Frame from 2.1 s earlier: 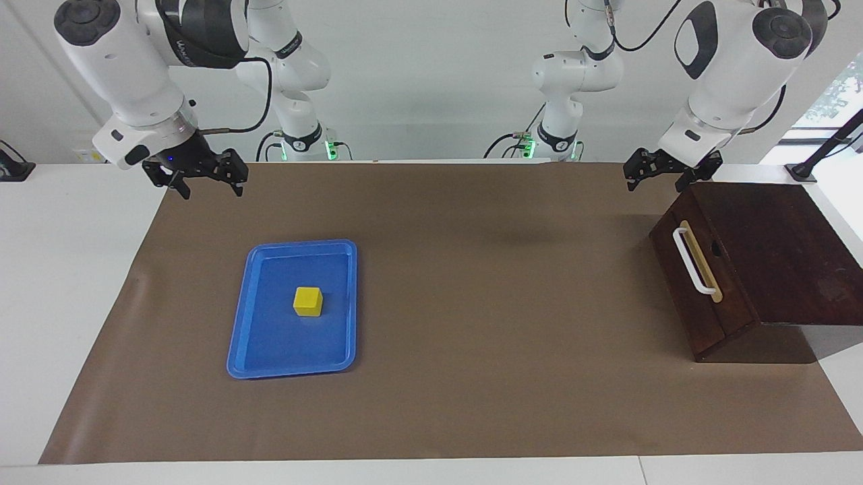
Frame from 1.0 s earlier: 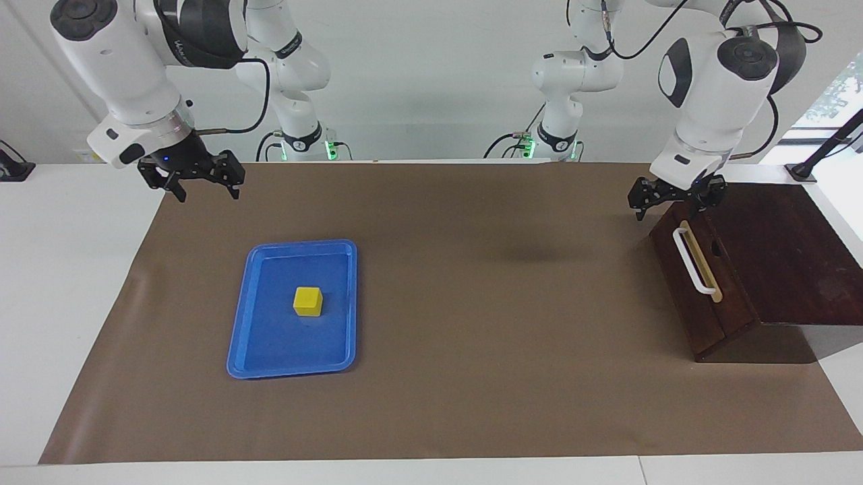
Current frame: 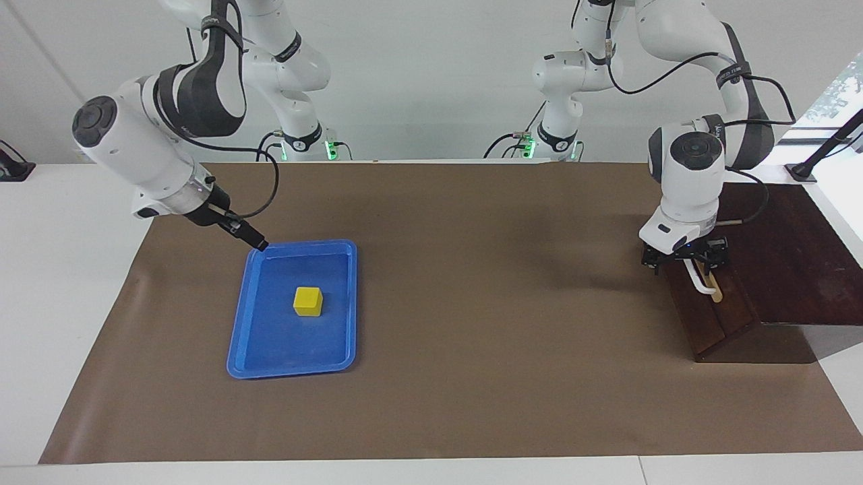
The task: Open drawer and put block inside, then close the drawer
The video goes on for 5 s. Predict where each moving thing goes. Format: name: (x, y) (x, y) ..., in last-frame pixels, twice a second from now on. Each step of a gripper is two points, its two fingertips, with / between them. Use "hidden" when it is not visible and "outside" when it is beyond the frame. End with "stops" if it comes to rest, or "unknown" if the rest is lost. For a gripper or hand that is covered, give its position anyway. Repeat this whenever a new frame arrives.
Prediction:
yellow block: (307, 300) (307, 300) (307, 300) (307, 300) (307, 300) (308, 300) (310, 299) (318, 295) (365, 281) (435, 259) (447, 255)
wooden drawer with white handle: (747, 263) (747, 263) (718, 263) (687, 262) (678, 261) stops
robot's left gripper: (658, 273)/(703, 272) (649, 275)/(693, 275) (602, 281)/(644, 279) (580, 280)/(621, 278) (588, 268)/(632, 262) (584, 251)/(621, 236) (567, 252)/(589, 224) (546, 248)/(546, 213) (527, 249)/(518, 214) (487, 252)/(475, 220) (469, 261)/(455, 230)
robot's right gripper: (235, 228)/(263, 246) (272, 246)/(280, 277) (295, 269)/(295, 303) (296, 280)/(294, 314) (300, 282)/(299, 315) (303, 288)/(302, 311) (303, 291)/(303, 310) (306, 289)/(308, 309) (374, 266)/(380, 286) (425, 250)/(431, 271) (437, 246)/(442, 267)

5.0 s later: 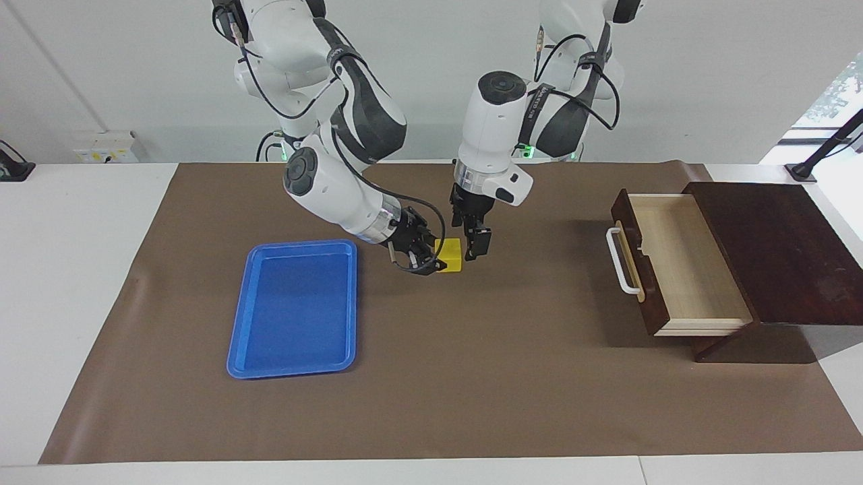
yellow block: (448, 255) (446, 255) (444, 255) (444, 254) (446, 253) (513, 256) (589, 256) (634, 252) (669, 249) stops
robot's left gripper: (468, 263)/(454, 231) (462, 277)/(449, 244) (458, 274)/(448, 247) (457, 272)/(450, 252) (456, 271)/(448, 251) (469, 269)/(463, 248) (604, 276)/(597, 252) (700, 264)/(690, 241) (670, 266)/(663, 245) (672, 263)/(664, 243) (677, 263)/(667, 239)
robot's right gripper: (437, 246)/(442, 266) (436, 246)/(442, 267) (436, 246)/(441, 267) (435, 246)/(440, 267) (434, 245)/(439, 269) (426, 241)/(433, 277) (396, 244)/(398, 283) (339, 230)/(345, 267) (274, 212)/(294, 241) (211, 203)/(251, 216) (170, 168)/(221, 167)

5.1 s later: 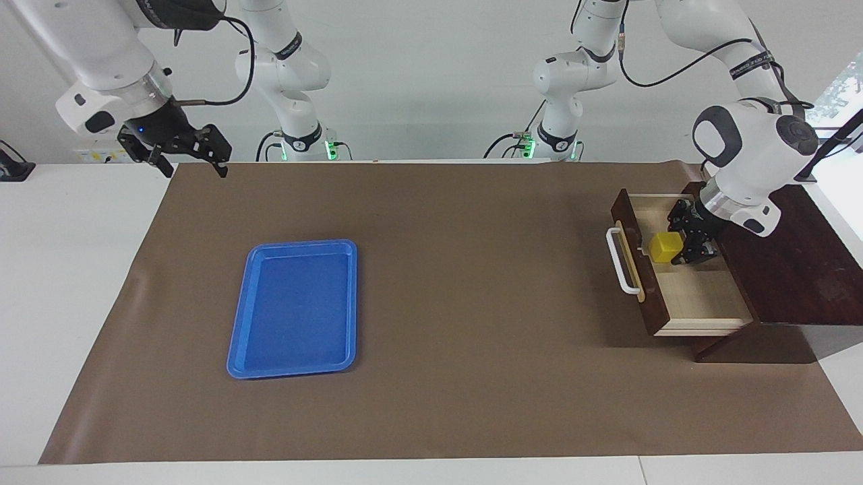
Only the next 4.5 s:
wooden drawer with white handle: (678, 261) (678, 261) (687, 261) (723, 262) (744, 263) stops
robot's left gripper: (680, 264)/(668, 235) (623, 266)/(615, 231) (636, 273)/(627, 238) (684, 272)/(671, 238) (707, 268)/(695, 234) (664, 261)/(667, 227) (643, 217)/(672, 198) (618, 210)/(657, 202) (626, 203)/(668, 201) (628, 198)/(670, 198)
robot's right gripper: (169, 163)/(220, 161) (178, 191)/(227, 188) stops

